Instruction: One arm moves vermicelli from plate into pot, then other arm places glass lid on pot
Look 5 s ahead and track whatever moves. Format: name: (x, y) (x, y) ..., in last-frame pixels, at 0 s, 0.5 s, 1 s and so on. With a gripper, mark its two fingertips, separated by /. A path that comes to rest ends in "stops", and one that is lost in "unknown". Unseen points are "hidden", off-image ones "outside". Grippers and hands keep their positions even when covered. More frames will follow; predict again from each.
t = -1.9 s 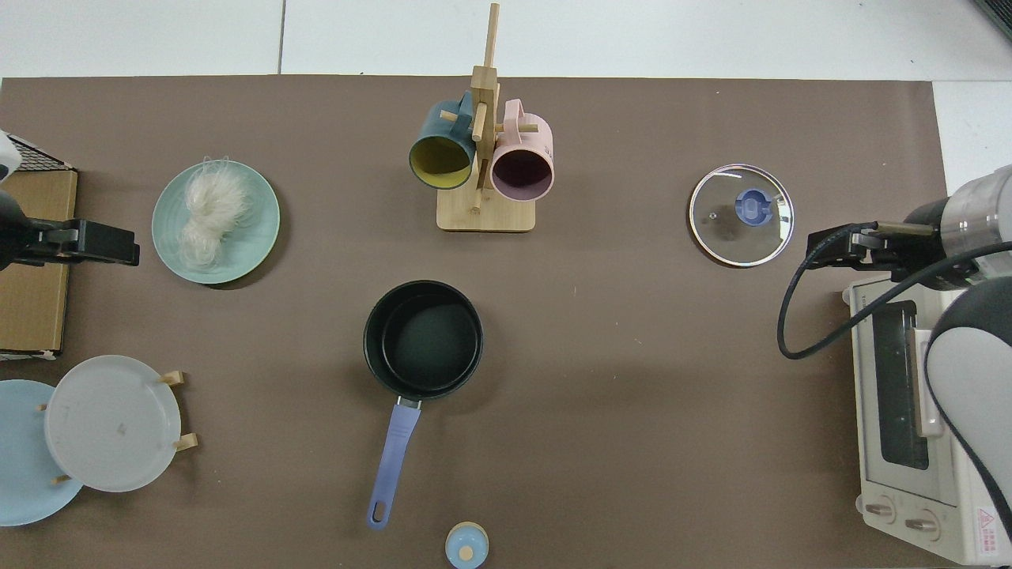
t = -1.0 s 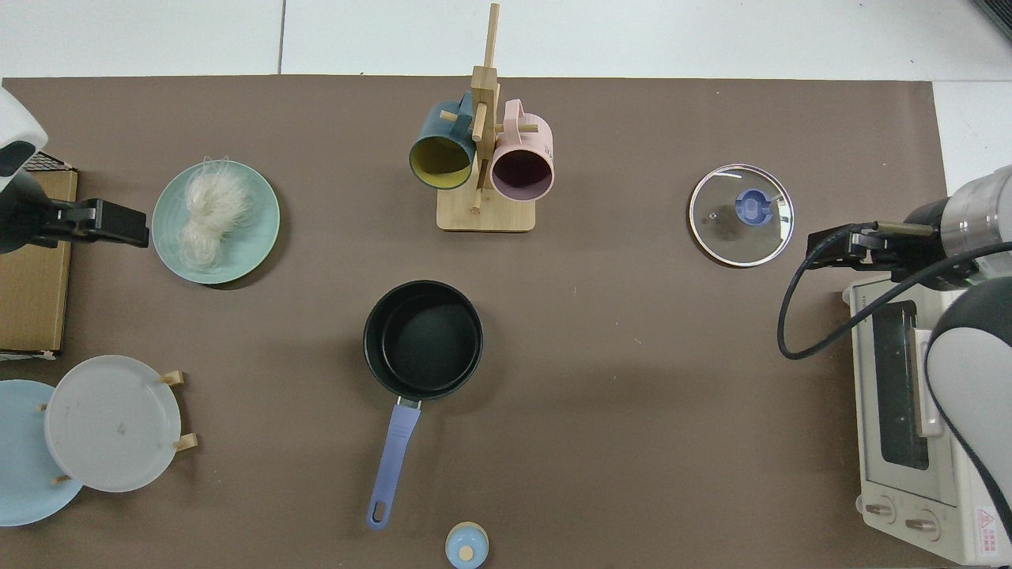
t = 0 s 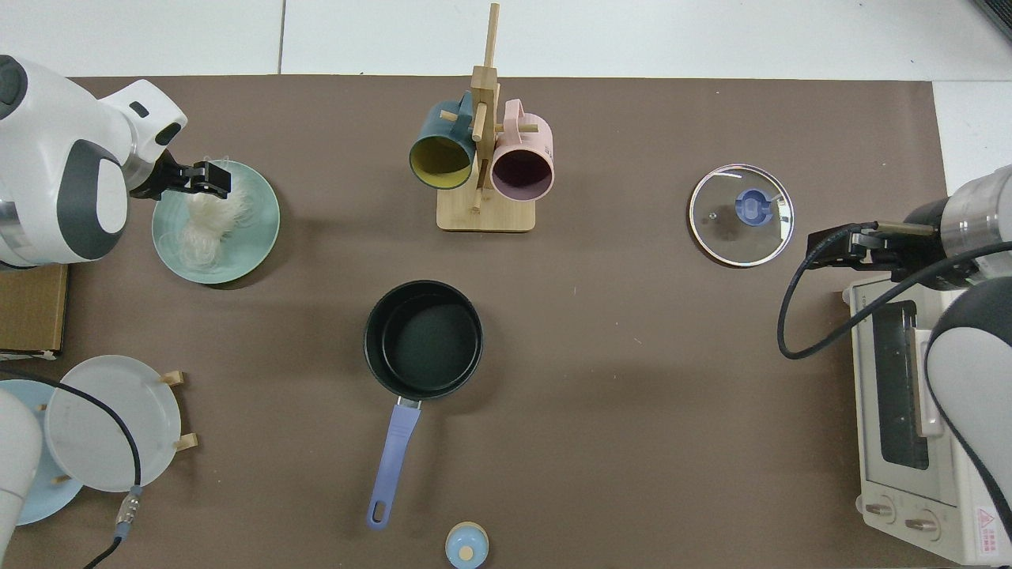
white vermicelli bundle: (210, 215) (210, 215) (210, 216) (194, 215) (163, 220) (190, 263) (301, 312) (395, 334) (421, 341) stops
robot's left gripper: (223, 193)/(161, 195) (249, 211)/(192, 213) (247, 218)/(209, 219) (226, 216)/(202, 217) (189, 221)/(161, 221) (210, 267)/(182, 268) (337, 304)/(309, 306) (408, 322)/(383, 324) (440, 336)/(416, 337) (431, 309)/(371, 314) (291, 267)/(223, 271)
robot's right gripper: (895, 273)/(815, 261) (895, 273)/(815, 261) (895, 273)/(815, 261) (895, 273)/(815, 261) (895, 273)/(814, 261) (893, 277)/(813, 265) (897, 264)/(816, 254) (852, 182)/(778, 178) (828, 154)/(760, 155) (806, 202)/(747, 202) (792, 213)/(737, 213)

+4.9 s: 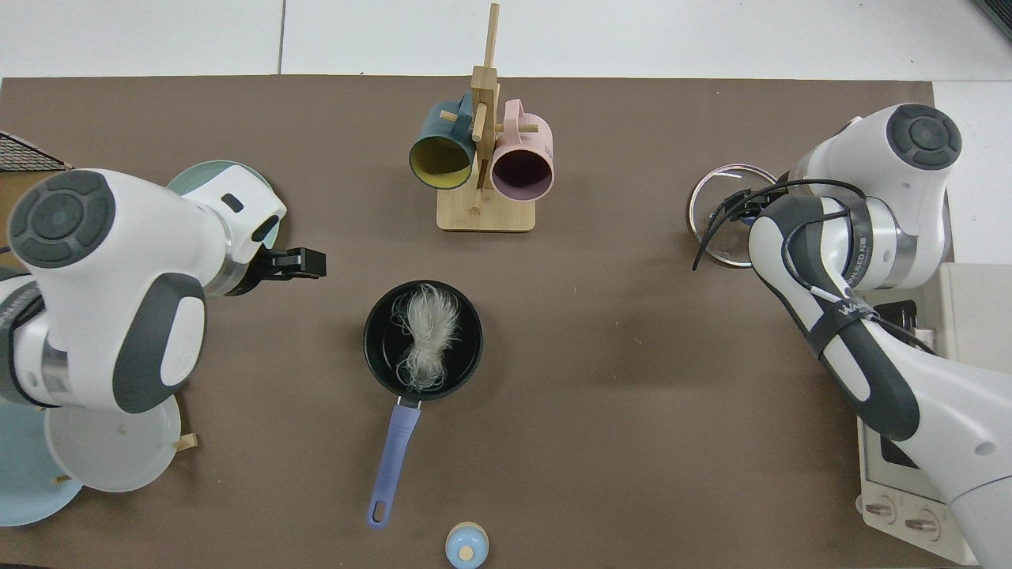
glass lid with blue knob: (740, 215) (740, 215) (740, 215) (746, 212) (737, 206) (650, 259) (498, 319) (424, 313) (424, 326) (424, 336) (424, 338)
robot's left gripper: (312, 271)/(246, 275) (204, 251)/(127, 257) (159, 253)/(70, 259) stops
robot's right gripper: (793, 215)/(737, 215) (794, 213)/(740, 214) (790, 213)/(738, 213) (778, 211)/(744, 210) (772, 202)/(735, 202) (683, 260)/(636, 258) (530, 330)/(483, 331) (437, 317)/(394, 320) (436, 328)/(395, 332) (436, 340)/(396, 345) (444, 340)/(404, 345)

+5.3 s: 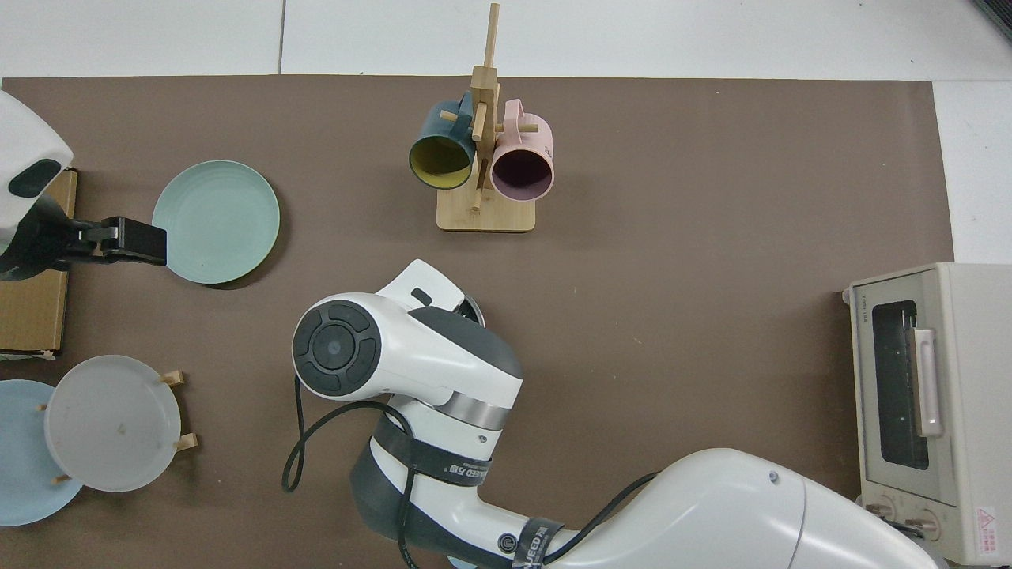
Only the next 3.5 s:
robot's right gripper: (443, 338)/(403, 342) (459, 329)/(404, 334) (523, 295)/(453, 297) (771, 230)/(689, 222) (834, 247)/(752, 234) (834, 280)/(758, 267) (863, 279)/(784, 266) (880, 281)/(802, 270)

